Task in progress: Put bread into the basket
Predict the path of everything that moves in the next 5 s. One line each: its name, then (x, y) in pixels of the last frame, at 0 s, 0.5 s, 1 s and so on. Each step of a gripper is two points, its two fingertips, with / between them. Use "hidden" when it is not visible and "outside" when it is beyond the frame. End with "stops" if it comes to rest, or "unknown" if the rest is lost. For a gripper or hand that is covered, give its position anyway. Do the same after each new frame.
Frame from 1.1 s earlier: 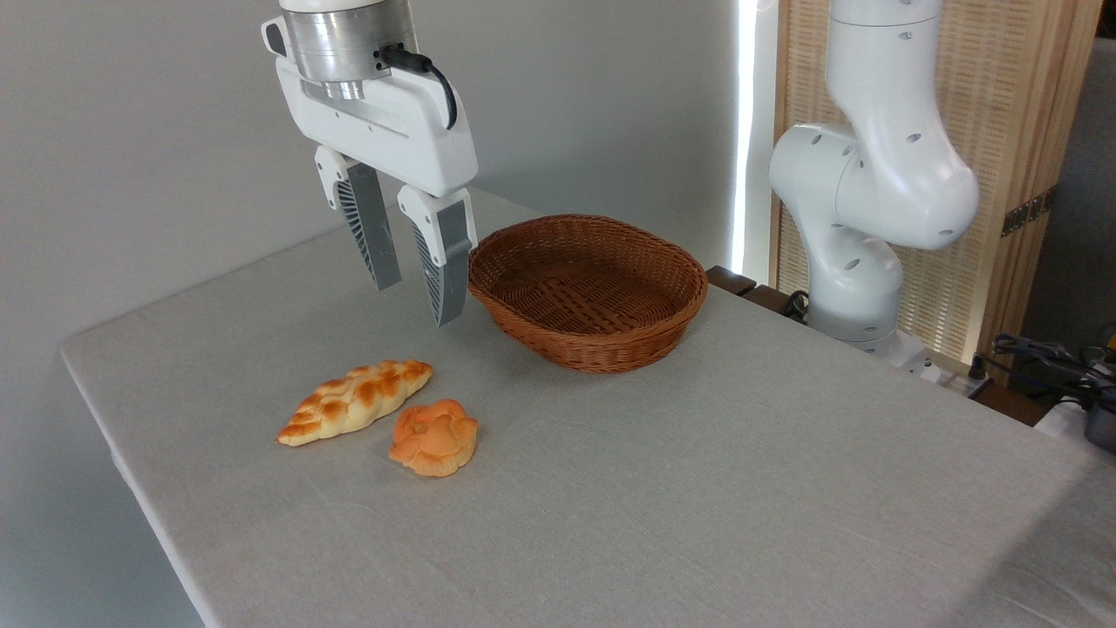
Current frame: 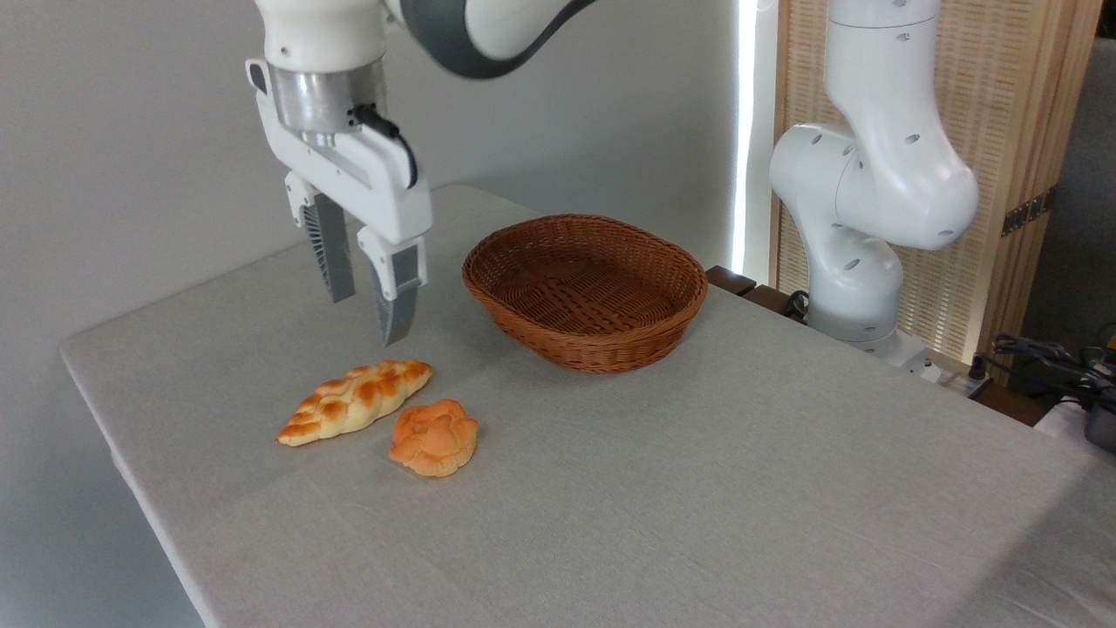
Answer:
long braided bread loaf: (354, 399) (354, 399) (354, 399) (353, 399) (344, 386) (412, 301) (500, 247) (565, 239) (555, 249) (577, 284) (577, 284)
white gripper with gray fingers: (344, 298)/(394, 340) (339, 336)/(383, 378) (351, 373)/(388, 412) (352, 382)/(385, 416) (348, 369)/(372, 396) (413, 285)/(436, 308) (497, 232)/(522, 252) (561, 225)/(586, 242) (549, 235)/(579, 253) (544, 235)/(586, 255) (462, 204)/(502, 234)

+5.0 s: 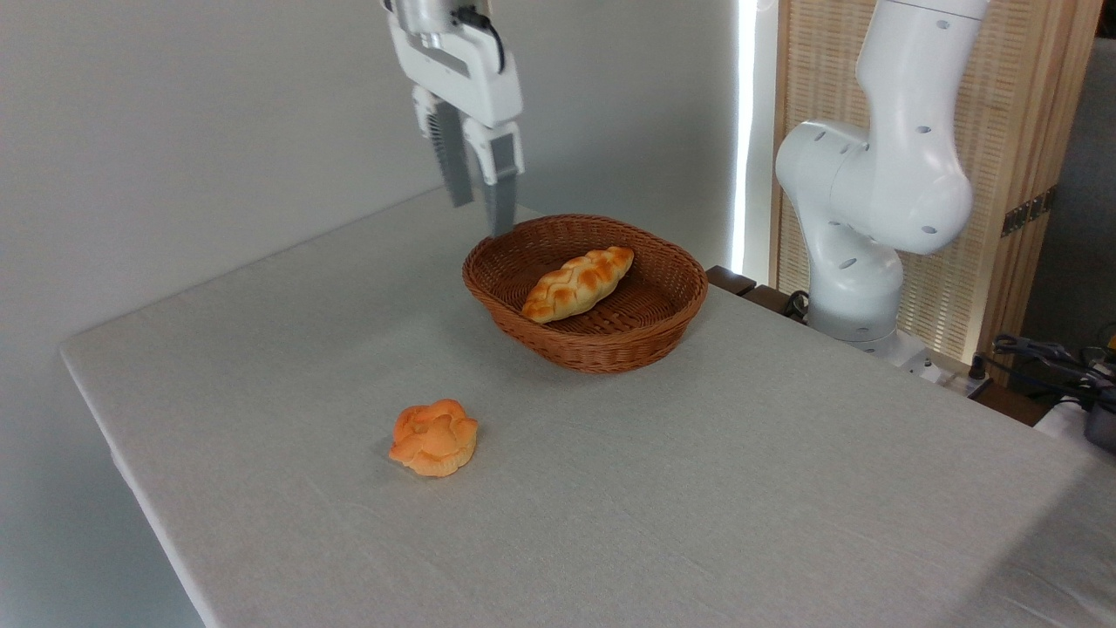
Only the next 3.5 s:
white gripper with gray fingers: (462, 204)/(502, 234) (431, 230)/(474, 265) (400, 256)/(446, 297) (385, 272)/(432, 315) (393, 273)/(441, 314) (401, 274)/(450, 313) stops

